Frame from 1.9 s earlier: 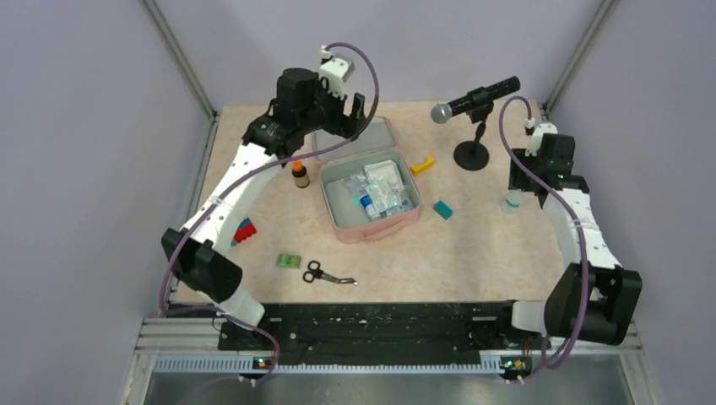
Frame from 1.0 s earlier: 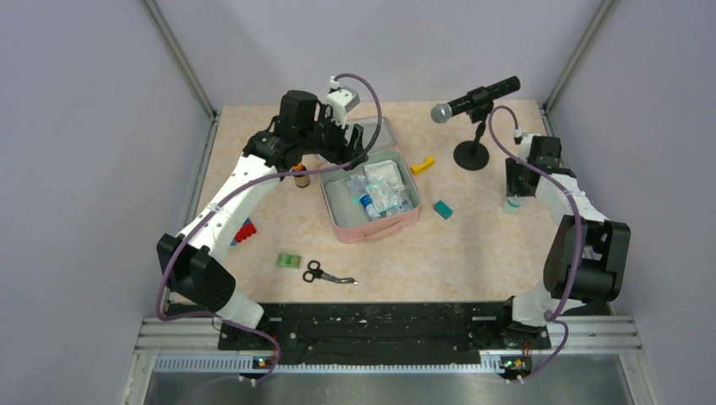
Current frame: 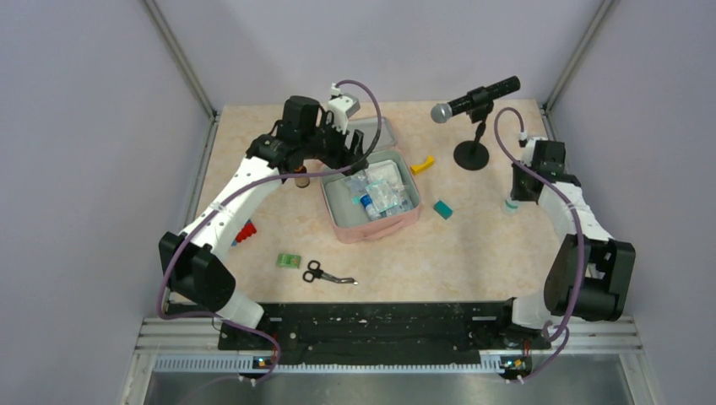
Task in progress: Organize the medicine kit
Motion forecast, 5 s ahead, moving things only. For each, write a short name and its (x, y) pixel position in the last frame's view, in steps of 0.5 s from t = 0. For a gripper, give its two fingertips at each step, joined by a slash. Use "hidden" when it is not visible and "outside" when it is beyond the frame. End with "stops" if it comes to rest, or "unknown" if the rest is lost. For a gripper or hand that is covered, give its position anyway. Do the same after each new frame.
white bottle with green label: (512, 201) (452, 202) (395, 199) (373, 187) (354, 190) (344, 192) stops
robot's left gripper: (349, 152)/(367, 164) (356, 168)/(370, 186) (380, 176)/(382, 202) (380, 179)/(381, 193) (366, 185)/(372, 196) (342, 186)/(353, 184) (336, 183)/(349, 179) (331, 171)/(348, 166) (293, 142)/(308, 142) (293, 168)/(307, 169) (295, 164)/(303, 166)
robot's right gripper: (517, 195)/(524, 195) (480, 190)/(487, 189) (404, 191)/(406, 185) (381, 182)/(383, 175) (380, 184)/(391, 163) (394, 185)/(408, 167) (398, 188)/(412, 169) (398, 189)/(412, 170) stops

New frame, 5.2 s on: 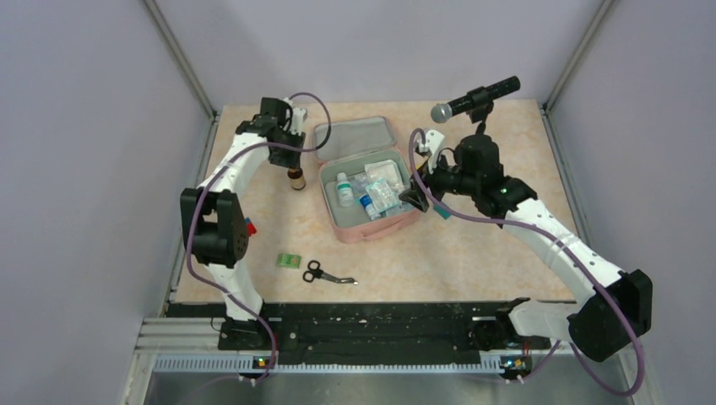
brown bottle with orange cap: (296, 177) (331, 166) (352, 169) (354, 174) (360, 197) (355, 203) (354, 206) (349, 212) (346, 217) stops
robot's left gripper: (290, 166)/(298, 168) (325, 154)/(330, 156) (341, 159)/(344, 161) (333, 154)/(340, 155) (270, 153)/(284, 150) (264, 163)/(277, 159) (264, 166)/(277, 161) (266, 167)/(279, 162) (267, 166)/(279, 160) (286, 158)/(298, 150) (287, 173)/(298, 172)
robot's right gripper: (400, 195)/(413, 175) (377, 183)/(385, 159) (352, 184)/(357, 164) (353, 182)/(358, 172) (360, 209)/(367, 204) (354, 212)/(361, 210) (354, 217)/(361, 214) (349, 218)/(360, 213) (347, 208)/(356, 203) (379, 186)/(393, 172) (412, 229)/(421, 214)

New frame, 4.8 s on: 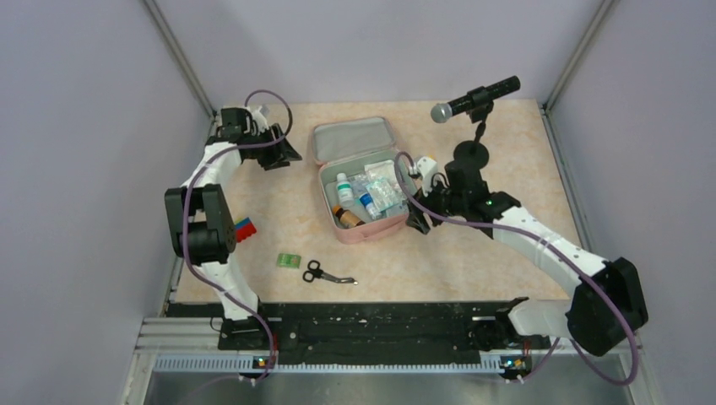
robot's left gripper: (290, 163)/(301, 157) (285, 193)/(297, 194) (288, 218)/(300, 217) (272, 213)/(285, 208) (275, 218)/(286, 212) (277, 214)/(288, 208) (282, 220)/(291, 213) (305, 240)/(314, 233) (292, 252)/(304, 242) (293, 286)/(309, 269) (297, 283)/(309, 270)
robot's right gripper: (407, 220)/(421, 204) (400, 242)/(403, 230) (370, 277)/(369, 266) (357, 283)/(355, 272) (340, 280)/(339, 270) (350, 287)/(348, 275) (350, 283)/(350, 282) (354, 274)/(354, 273) stops

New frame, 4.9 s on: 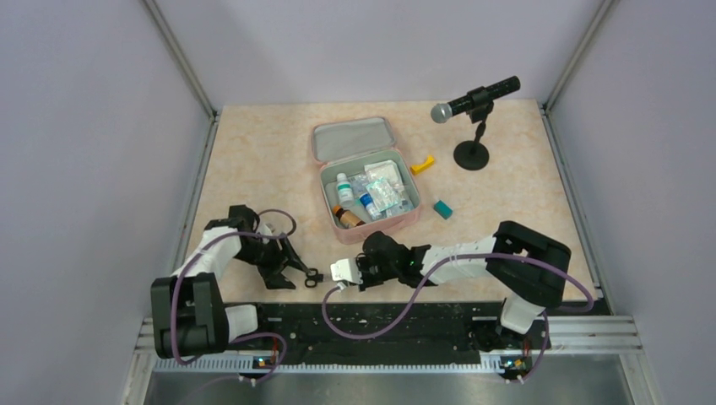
black-handled scissors: (329, 276) (327, 276) (324, 276) (330, 267) (324, 245) (277, 219) (268, 208) (285, 208) (306, 214) (318, 217) (318, 217)
robot's left gripper: (296, 286)/(309, 272) (298, 283)/(310, 271) (307, 284)/(314, 276) (317, 256)/(317, 256) (309, 236)/(309, 236) (263, 212)/(263, 212) (254, 203)/(254, 203) (268, 203)/(268, 203) (296, 206)/(296, 206) (305, 205)/(305, 205) (306, 207)/(306, 207)
robot's right gripper: (354, 276)/(354, 275) (353, 276)/(353, 276) (351, 276)/(351, 276) (353, 276)/(353, 272) (335, 199)/(343, 183) (324, 203)/(334, 192) (315, 213)/(325, 202) (318, 231)/(324, 214) (317, 237)/(316, 218) (322, 229)/(322, 214) (324, 224)/(324, 209)

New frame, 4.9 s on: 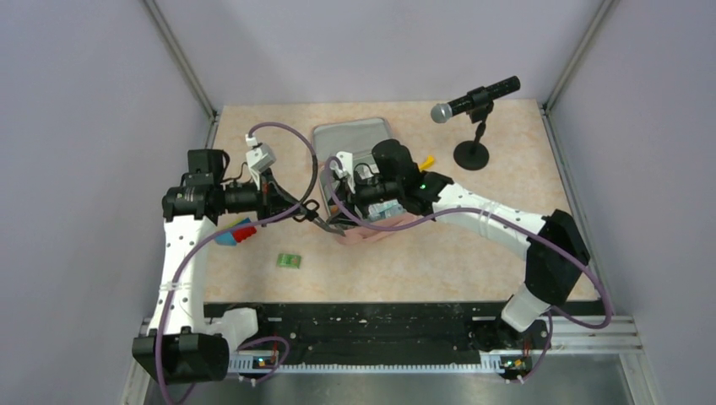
black-handled scissors: (319, 217) (317, 216) (324, 202) (346, 198) (371, 203) (398, 218) (407, 221) (401, 203) (393, 188) (384, 180) (375, 179)
robot's left gripper: (306, 208)/(306, 208) (308, 205)/(308, 205) (307, 195)/(307, 195) (284, 168)/(306, 177) (292, 169)/(305, 155) (310, 159)/(316, 142) (315, 142)/(318, 130) (316, 136)/(318, 129) (307, 153)/(318, 155) (307, 161)/(320, 165) (333, 162)/(346, 183)
robot's right gripper: (326, 221)/(327, 205) (330, 213)/(328, 199) (327, 214)/(325, 203) (343, 210)/(343, 210) (388, 220)/(388, 220) (420, 235)/(420, 234) (419, 236)/(419, 236) (413, 219)/(413, 219) (401, 198)/(401, 197) (387, 196)/(387, 195) (381, 203)/(381, 203)

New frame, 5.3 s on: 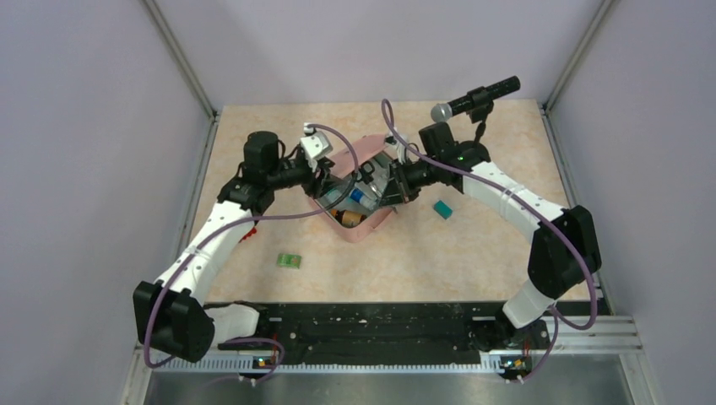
black-handled scissors: (371, 181) (362, 185) (358, 186) (354, 180) hidden hidden hidden hidden hidden hidden hidden
pink medicine case with hinged lid: (357, 188) (357, 187) (357, 185) (356, 183) (355, 182) (354, 181) (354, 180) (351, 176) (347, 168) (342, 163) (342, 163)
robot's left gripper: (335, 165)/(343, 179) (342, 170)/(342, 171) (347, 175)/(348, 176) (347, 177)/(348, 178) (346, 169)/(347, 170) (345, 168)/(346, 168) (340, 164)/(341, 165) (324, 155)/(325, 156) (312, 139)/(312, 139) (295, 135)/(296, 135) (294, 136)/(295, 136)
robot's right gripper: (379, 205)/(379, 204) (369, 205)/(369, 205) (371, 196)/(371, 196) (370, 173)/(370, 173) (363, 168)/(364, 169) (354, 160)/(359, 169) (359, 154)/(368, 165) (370, 183)/(379, 178) (316, 245)/(319, 228) (282, 261)/(286, 242) (280, 267)/(283, 253)

